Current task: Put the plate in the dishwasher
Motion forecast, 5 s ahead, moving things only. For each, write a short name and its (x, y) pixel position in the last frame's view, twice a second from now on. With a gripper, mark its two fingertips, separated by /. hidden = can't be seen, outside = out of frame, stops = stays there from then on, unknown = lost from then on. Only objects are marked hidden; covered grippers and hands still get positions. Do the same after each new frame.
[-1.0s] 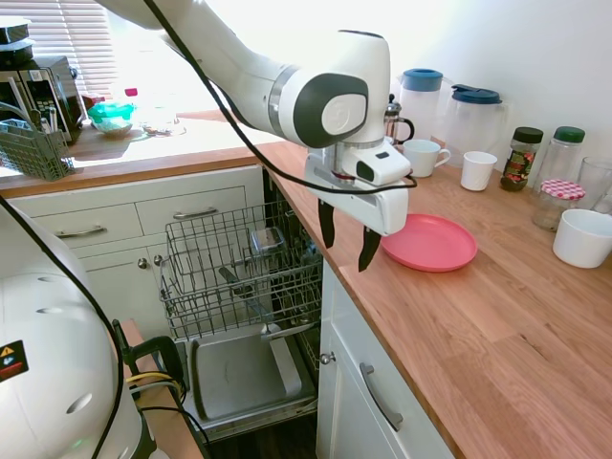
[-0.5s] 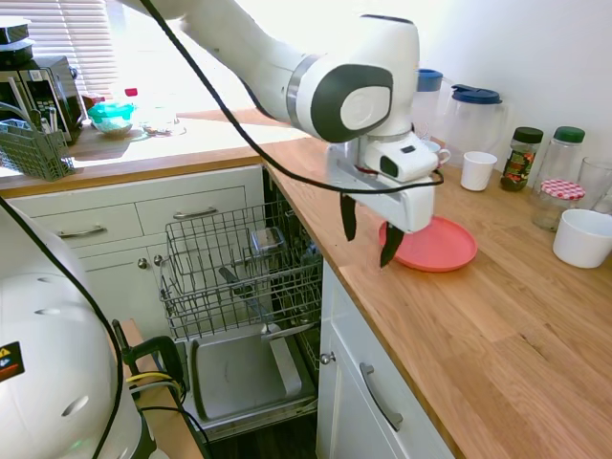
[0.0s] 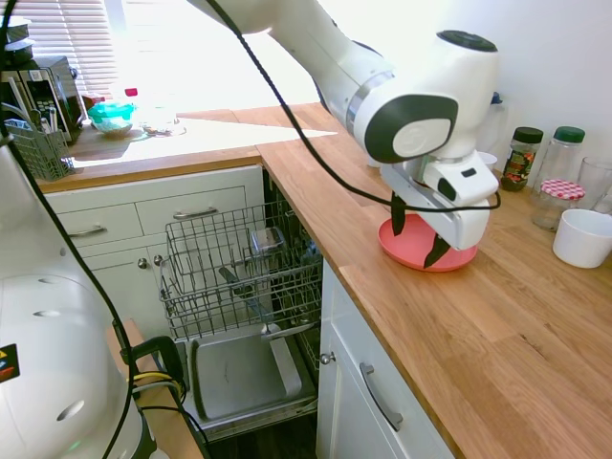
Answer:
pink plastic plate: (428, 242) (428, 242) (428, 242) (421, 240) (407, 226) (391, 196) (349, 165) (271, 178) (202, 205) (198, 233) (203, 241)
robot gripper: (397, 235)/(425, 268) (412, 245)/(435, 281) (422, 255)/(437, 283) (427, 260)/(433, 275) (426, 245)/(428, 254) (419, 203)/(421, 211) (377, 159)/(380, 165) (291, 159)/(294, 163) (212, 177)/(215, 180) (199, 203)/(202, 206) (206, 212)/(208, 215)

